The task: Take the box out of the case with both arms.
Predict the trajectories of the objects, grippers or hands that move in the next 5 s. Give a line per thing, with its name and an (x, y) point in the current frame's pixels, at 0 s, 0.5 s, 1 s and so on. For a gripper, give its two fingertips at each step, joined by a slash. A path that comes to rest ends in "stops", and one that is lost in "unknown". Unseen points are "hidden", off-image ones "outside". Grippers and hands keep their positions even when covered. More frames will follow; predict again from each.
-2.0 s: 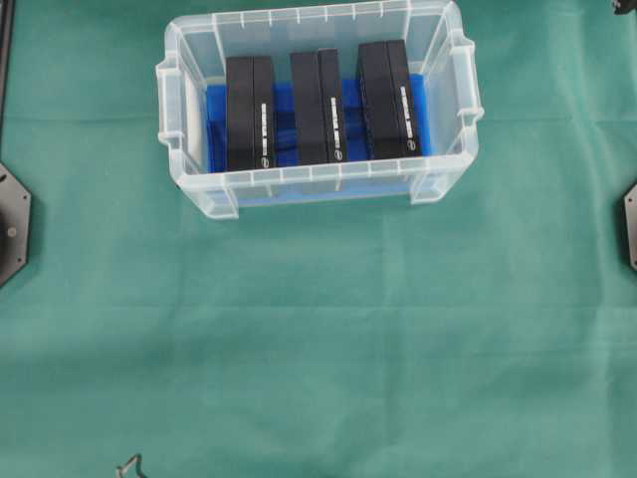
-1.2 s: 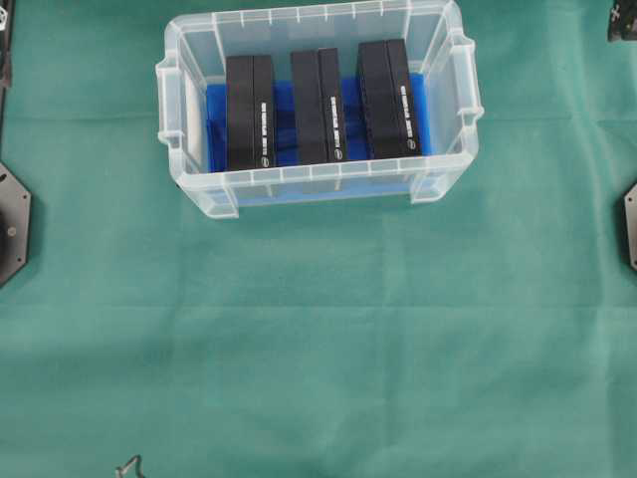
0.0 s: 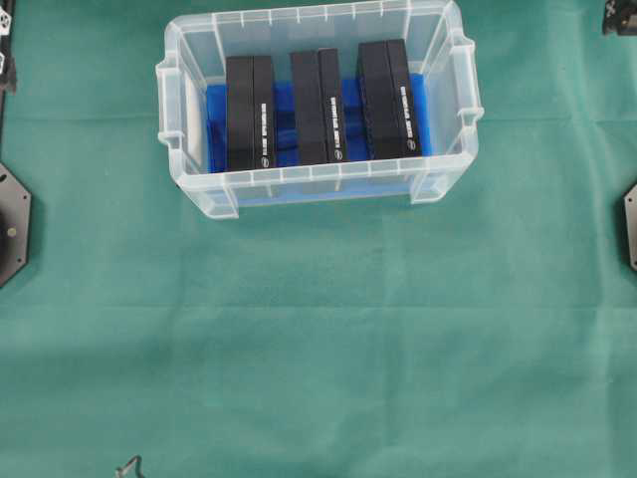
left gripper: outside (18, 84)/(92, 86) (148, 73)/(223, 77) (181, 69)/(256, 73) (206, 66)/(283, 70) (206, 66)/(283, 70) (206, 66)/(283, 70) (206, 66)/(283, 70) (206, 66)/(283, 70) (204, 70)/(282, 75) (207, 95)/(282, 100)
right gripper: outside (583, 34)/(518, 43) (483, 38)/(417, 51) (458, 42)/(392, 54) (438, 46)/(372, 56) (438, 47)/(372, 57) (438, 48)/(372, 58) (438, 49)/(372, 59) (437, 49)/(371, 59) (435, 51)/(369, 61) (429, 82)/(364, 91)

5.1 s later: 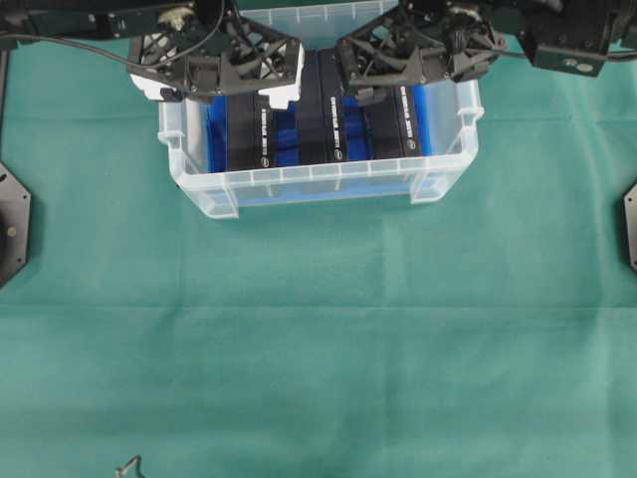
black box: (250, 121) (250, 121) (252, 121) (254, 121) (248, 122) (246, 122) (244, 118) (244, 101) (233, 76) (222, 61) (224, 60)
black box: (389, 107) (389, 107) (383, 108) (380, 109) (387, 108) (388, 108) (389, 100) (399, 77) (414, 43) (421, 21) (424, 20)
left gripper: (208, 102)/(282, 107) (215, 118)/(284, 122) (223, 123)/(288, 127) (225, 123)/(289, 127) (222, 125)/(275, 127) (220, 125)/(274, 127) (218, 118)/(273, 121) (212, 90)/(274, 93) (193, 51)/(265, 50) (179, 29)/(253, 25) (181, 27)/(255, 24)
right gripper: (428, 90)/(363, 99) (423, 107)/(361, 115) (415, 115)/(355, 121) (411, 116)/(354, 122) (415, 115)/(362, 120) (416, 115)/(363, 120) (418, 104)/(363, 110) (433, 69)/(372, 77) (454, 23)/(384, 29) (461, 0)/(386, 1) (464, 0)/(388, 0)

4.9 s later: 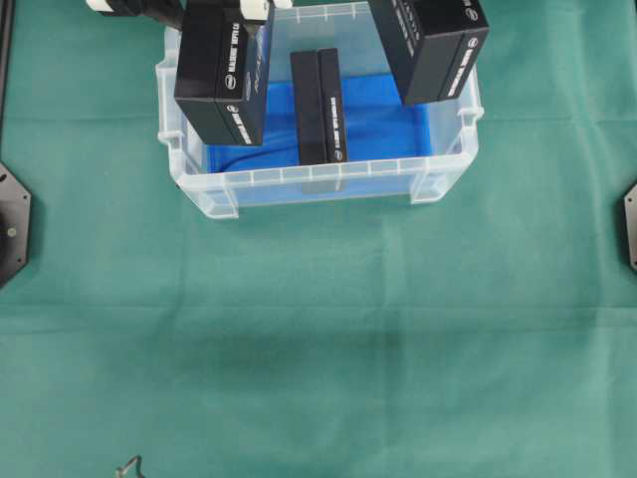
black box: (224, 60) (224, 60) (224, 60) (225, 60) (226, 68) (227, 164) (228, 247) (231, 293) (230, 307) stops
black box: (424, 20) (424, 20) (423, 23) (422, 25) (421, 37) (426, 125) (430, 206) (430, 265) (429, 283) stops
left gripper: (181, 27)/(255, 24) (181, 27)/(255, 24) (182, 27)/(255, 24) (183, 27)/(256, 24) (184, 36)/(257, 34) (185, 148)/(263, 151) (186, 241)/(267, 249) (191, 288)/(270, 295) (190, 302)/(269, 309) stops
right gripper: (464, 0)/(388, 0) (464, 0)/(388, 0) (463, 0)/(387, 3) (462, 0)/(387, 6) (462, 7)/(386, 19) (469, 107)/(389, 121) (474, 200)/(391, 214) (473, 269)/(393, 286) (472, 290)/(394, 308) stops

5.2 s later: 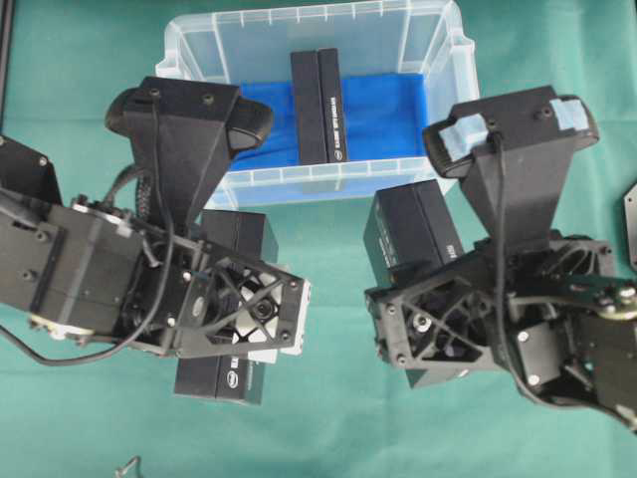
black box: (227, 307) (237, 317) (239, 326) (241, 334) (243, 339) (248, 346) stops
black box: (424, 284) (415, 292) (401, 304) (388, 316) (387, 323) (390, 328) stops
left gripper: (189, 303)/(266, 309) (204, 316)/(272, 320) (208, 326)/(271, 330) (212, 336)/(272, 339) (212, 342)/(275, 345) (215, 348)/(283, 351) (211, 348)/(283, 352) (195, 341)/(271, 346) (164, 326)/(249, 334) (148, 322)/(231, 330) (73, 310)/(144, 317)
right gripper: (464, 293)/(388, 310) (450, 303)/(382, 316) (434, 311)/(371, 323) (418, 321)/(361, 332) (420, 325)/(356, 337) (426, 326)/(353, 340) (431, 324)/(357, 338) (454, 315)/(377, 329) (485, 301)/(401, 317) (502, 297)/(421, 312) (571, 281)/(509, 296)

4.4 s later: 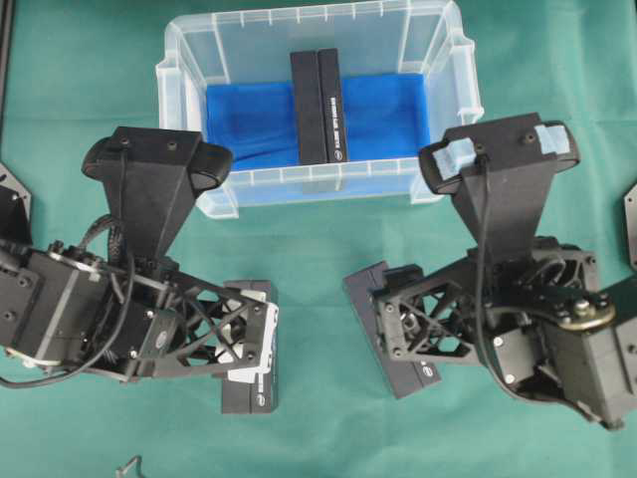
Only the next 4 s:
left gripper: (164, 325)/(250, 333) (89, 313)/(162, 320) (13, 301)/(75, 307) (0, 295)/(56, 301) (0, 260)/(66, 267) (0, 179)/(68, 187) (0, 139)/(60, 149) (0, 138)/(55, 148) (0, 139)/(48, 149)
right gripper: (487, 300)/(402, 316) (556, 285)/(490, 300) (625, 270)/(578, 284) (635, 266)/(588, 281) (635, 228)/(579, 242) (635, 131)/(577, 145) (635, 87)/(581, 99) stops

